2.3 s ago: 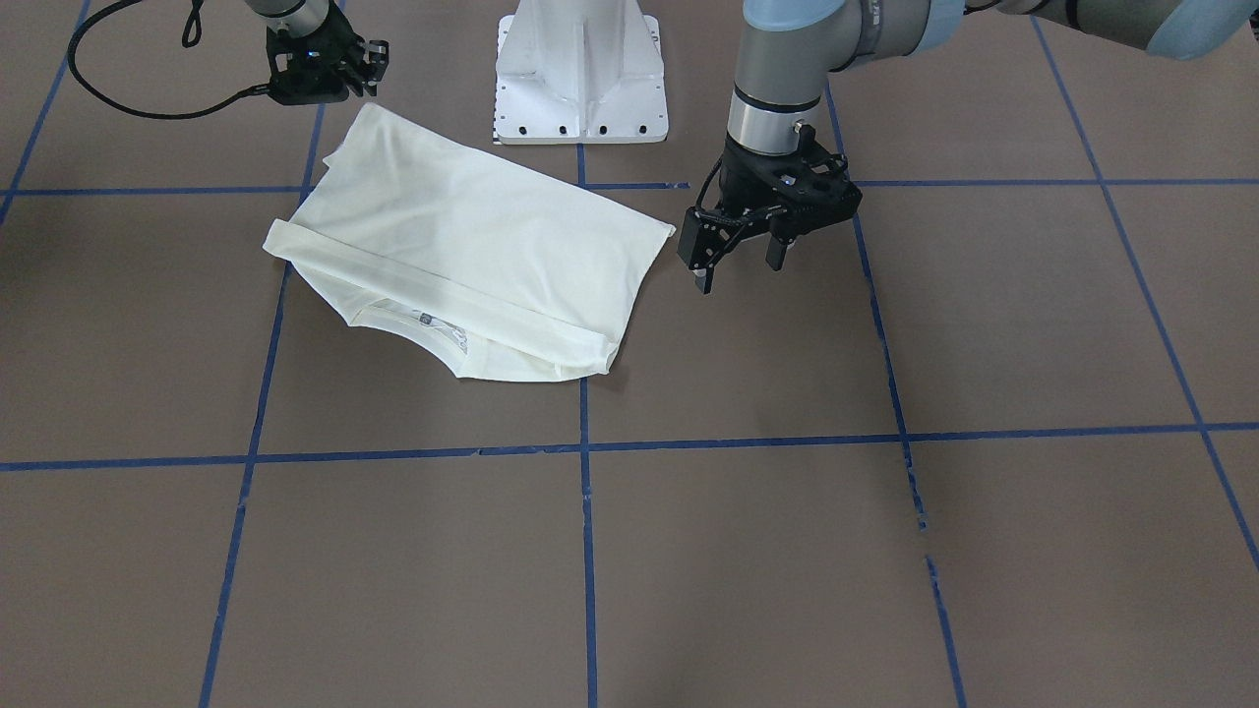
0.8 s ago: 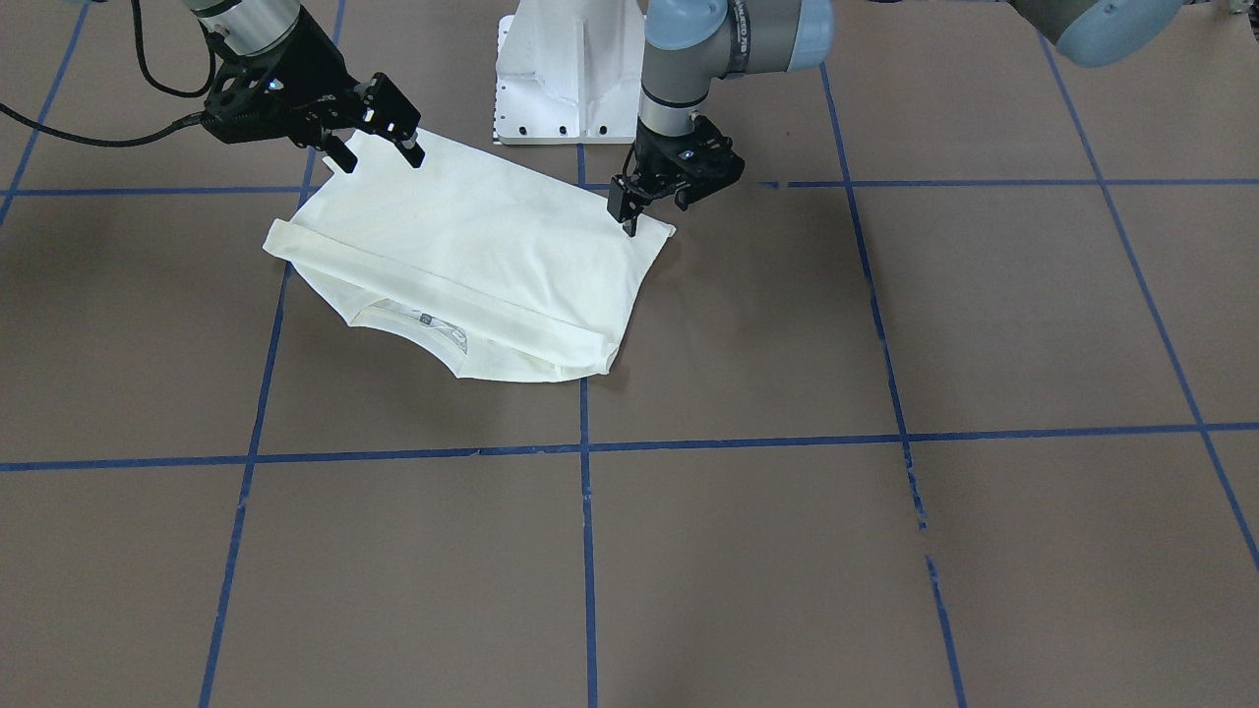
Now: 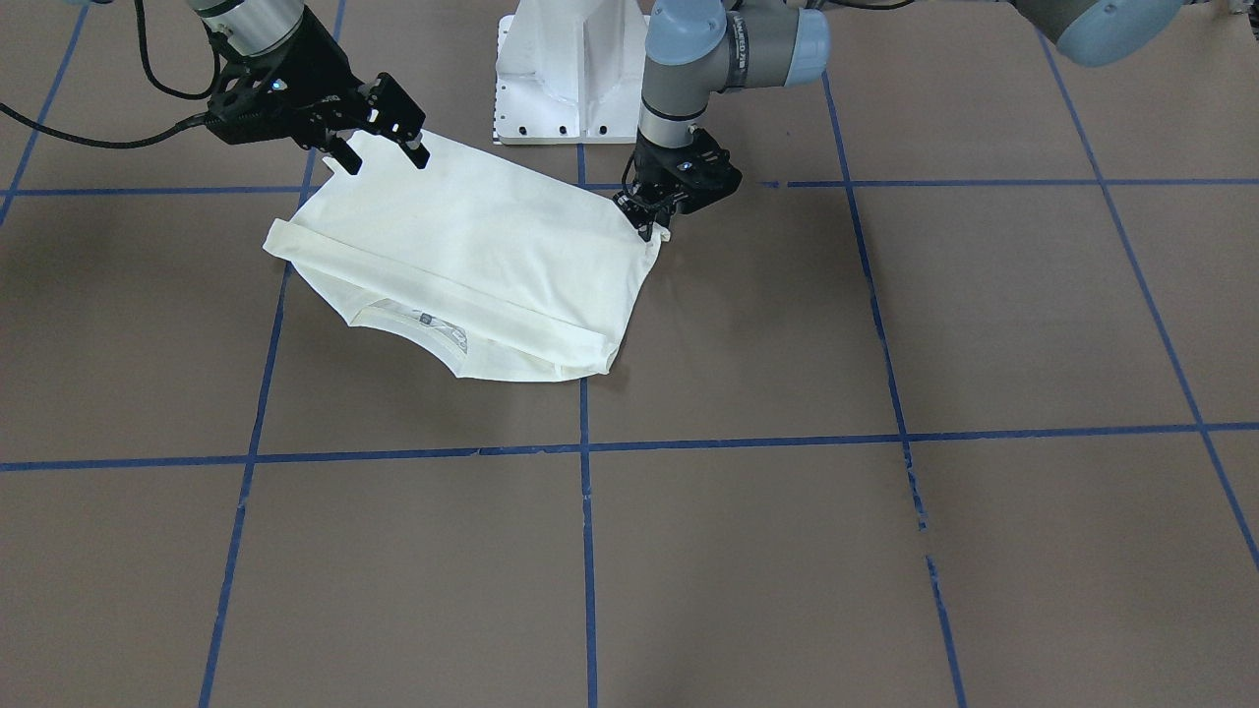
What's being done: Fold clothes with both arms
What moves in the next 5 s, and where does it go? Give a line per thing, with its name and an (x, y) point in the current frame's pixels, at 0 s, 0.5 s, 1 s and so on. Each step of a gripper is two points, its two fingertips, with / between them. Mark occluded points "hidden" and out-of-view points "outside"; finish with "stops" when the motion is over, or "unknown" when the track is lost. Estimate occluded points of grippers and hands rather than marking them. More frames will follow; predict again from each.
white T-shirt: (472, 254) (479, 261) (509, 301) (542, 346) (575, 391) (584, 402) stops
robot's left gripper: (660, 232)/(647, 238) (673, 268)/(672, 268) (702, 383)/(701, 383) (706, 501)/(705, 501) (693, 545)/(692, 545) (694, 554)/(693, 555) (713, 560)/(680, 571) (762, 539)/(690, 558) (802, 366)/(726, 376) (789, 206)/(711, 207) (783, 194)/(707, 195)
robot's right gripper: (424, 165)/(362, 171) (422, 165)/(360, 171) (422, 165)/(359, 171) (424, 164)/(362, 170) (424, 165)/(362, 170) (425, 166)/(363, 172) (426, 166)/(364, 172) (450, 185)/(387, 190) (499, 209)/(431, 213) (533, 249)/(466, 255) (540, 257)/(476, 261)

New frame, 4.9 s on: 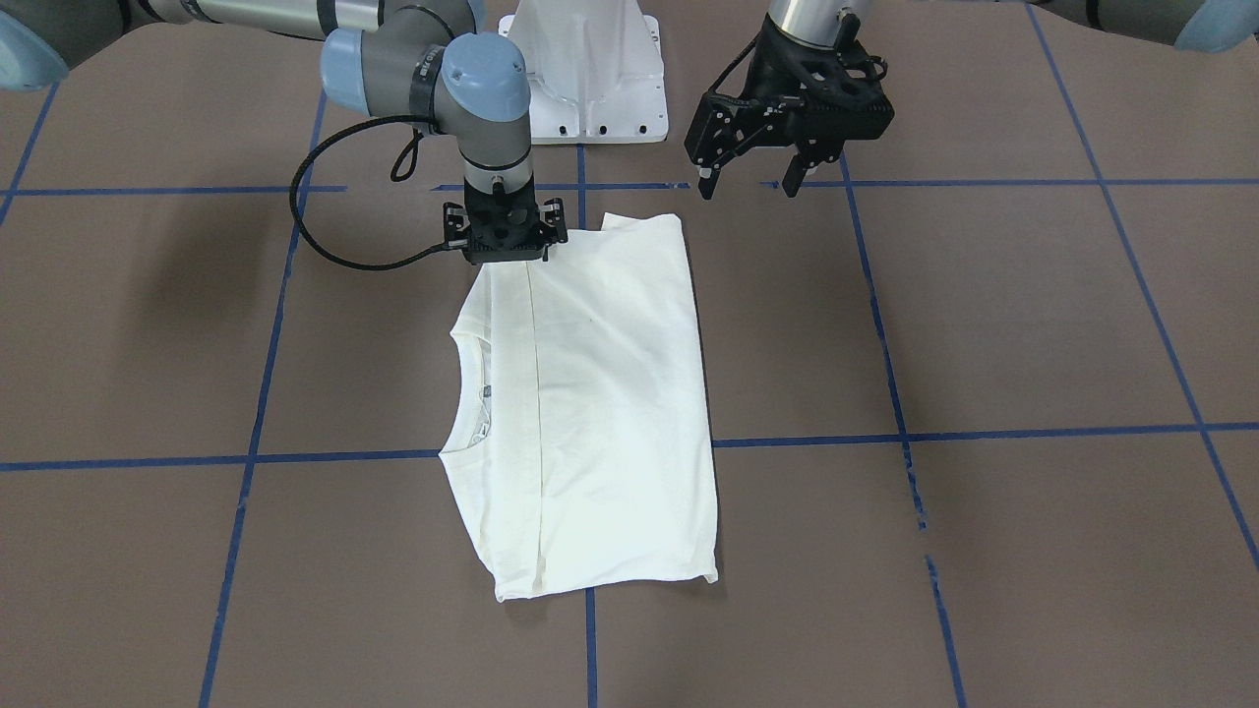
robot's left gripper: (784, 194)/(707, 195) (775, 190)/(700, 191) (766, 187)/(692, 189) (766, 187)/(691, 189) (762, 185)/(688, 187) (756, 183)/(682, 184) (747, 180)/(674, 181) stops
robot's right gripper: (542, 258)/(477, 261) (529, 255)/(465, 256) (521, 254)/(457, 254) (530, 250)/(466, 251) (527, 250)/(464, 250) (511, 260)/(447, 258) (487, 269)/(422, 264) (494, 263)/(428, 261) (511, 268)/(445, 270) (515, 280)/(449, 284) (512, 284)/(447, 289)

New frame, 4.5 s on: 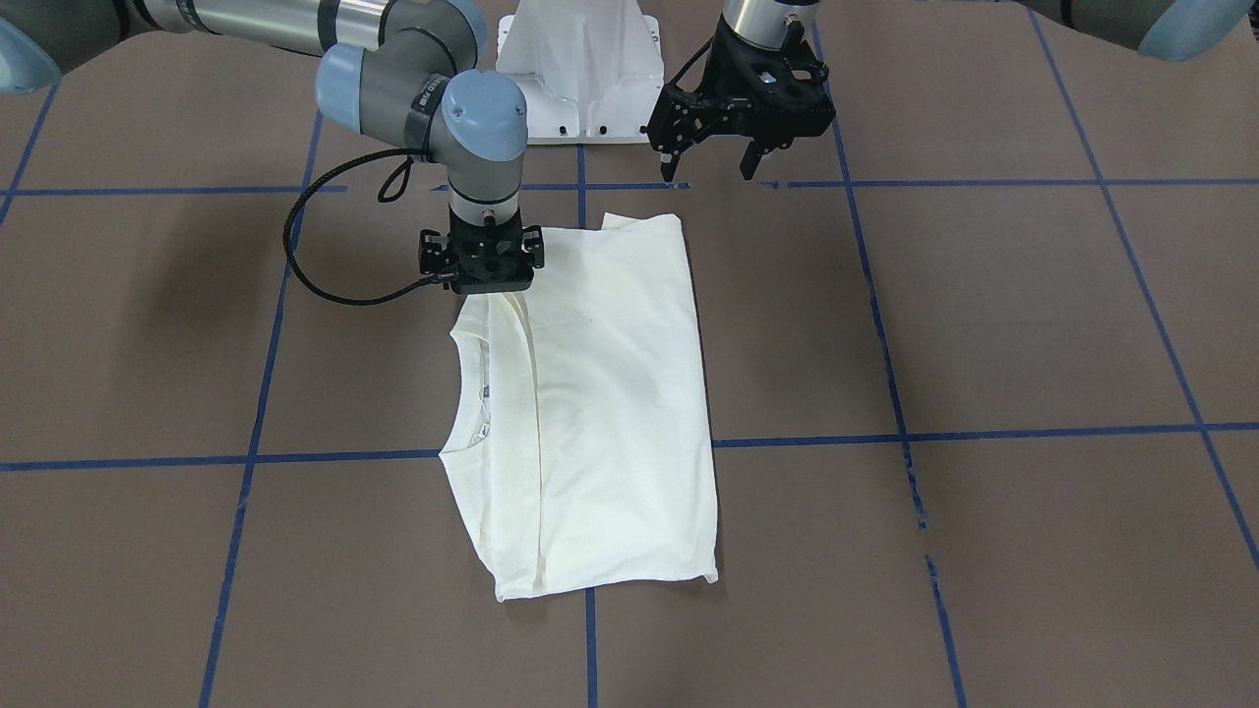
robot's right gripper: (515, 281)/(449, 285) (512, 284)/(447, 289) (504, 289)/(439, 292) (469, 306)/(402, 306) (430, 307)/(357, 308) (515, 320)/(444, 336) (548, 355)/(482, 378) (545, 361)/(507, 375) (541, 358)/(507, 371) (526, 364)/(516, 368) (514, 374)/(513, 374)

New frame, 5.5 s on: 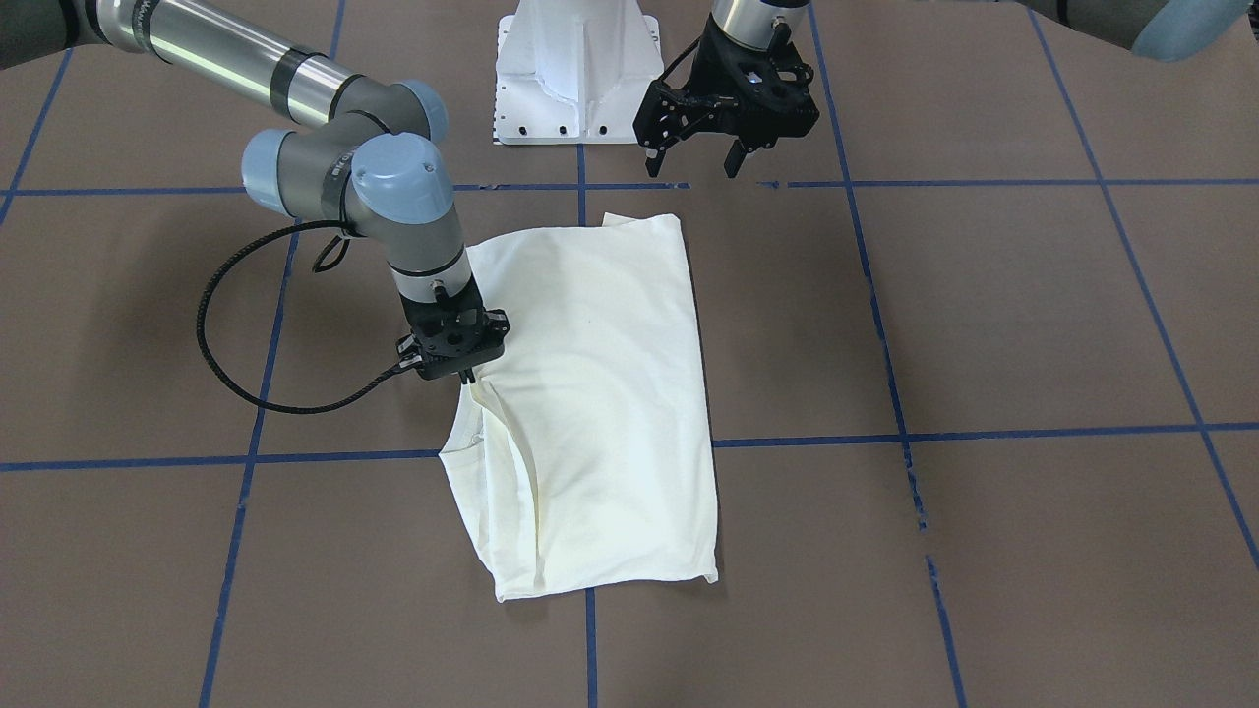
white T-shirt: (586, 401) (568, 402) (550, 403) (545, 403) (545, 403) (545, 403) (545, 403) (545, 403) (547, 399) (549, 394) (552, 388)
robot's left gripper: (726, 175)/(654, 173) (722, 179)/(651, 177) (721, 178)/(649, 176) (690, 184)/(629, 189) (676, 226)/(624, 238) (676, 222)/(627, 235) (664, 224)/(629, 234) (645, 228)/(642, 229) (652, 219)/(649, 220) (652, 201)/(650, 202) (651, 200)/(649, 201)
robot's right gripper: (471, 379)/(469, 380) (425, 350)/(420, 351) (462, 347)/(400, 363) (493, 324)/(417, 346) (510, 288)/(434, 310) (508, 286)/(432, 307) (508, 287)/(432, 307) (506, 288)/(430, 307) (522, 275)/(449, 286) (536, 247)/(471, 241) (512, 238)/(457, 219)

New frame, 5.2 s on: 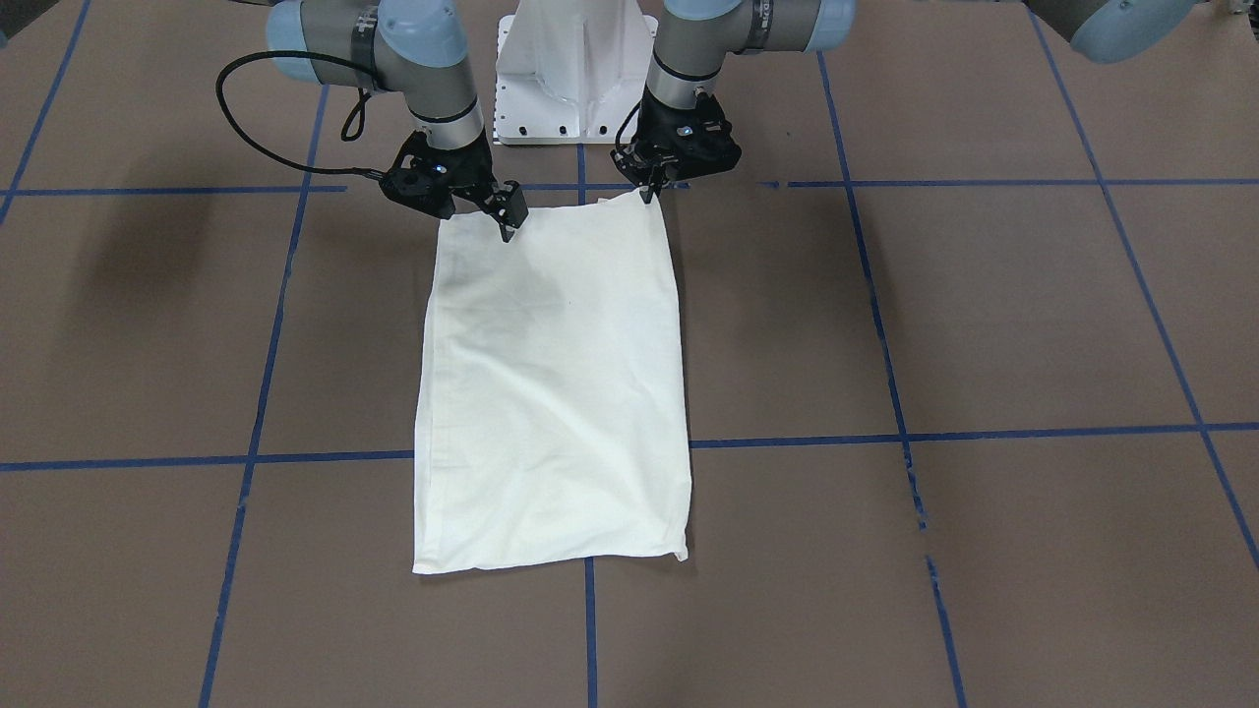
white T-shirt: (553, 385) (553, 385) (553, 385) (553, 385) (553, 385) (553, 385) (553, 385) (559, 361) (570, 313) (581, 265) (589, 284)
robot's left gripper: (650, 200)/(648, 200) (651, 200)/(648, 201) (650, 200)/(648, 201) (651, 201)/(648, 202) (651, 202)/(648, 202) (651, 202)/(648, 202) (651, 202)/(648, 203) (649, 200)/(647, 201) (642, 156)/(640, 156) (649, 62)/(646, 62) (671, 122)/(668, 122)
robot's right gripper: (508, 238)/(453, 218) (504, 237)/(450, 215) (506, 235)/(452, 213) (515, 233)/(461, 211) (513, 236)/(459, 214) (509, 236)/(464, 216) (502, 233)/(482, 225) (509, 227)/(507, 226) (518, 182)/(516, 181) (509, 107)/(506, 107) (521, 176)/(518, 175)

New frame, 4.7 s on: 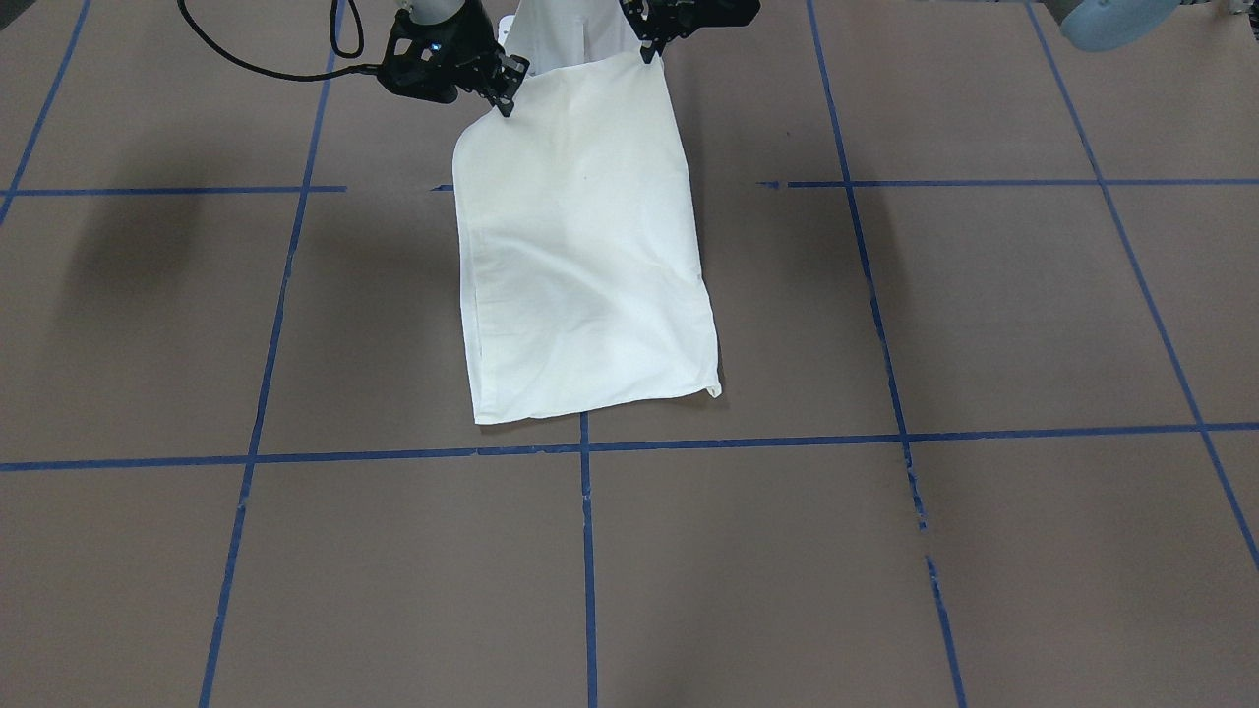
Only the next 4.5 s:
white T-shirt: (584, 250) (591, 299) (593, 326) (595, 343) (596, 354) (596, 356) (596, 356) (595, 352) stops
robot's left gripper: (651, 62)/(648, 62) (682, 169)/(679, 169) (700, 312)/(698, 313) (753, 401)/(717, 410) (775, 370)/(710, 373) (735, 321)/(684, 319) (697, 301)/(649, 298) (664, 264)/(616, 258) (665, 234)/(618, 228) (721, 206)/(670, 194)
robot's right gripper: (509, 113)/(507, 113) (524, 213)/(521, 212) (544, 346)/(542, 345) (533, 436)/(496, 428) (508, 460)/(431, 452) (466, 478)/(385, 474) (438, 487)/(356, 483) (431, 489)/(349, 485) (424, 491)/(342, 487) (406, 494)/(323, 491)

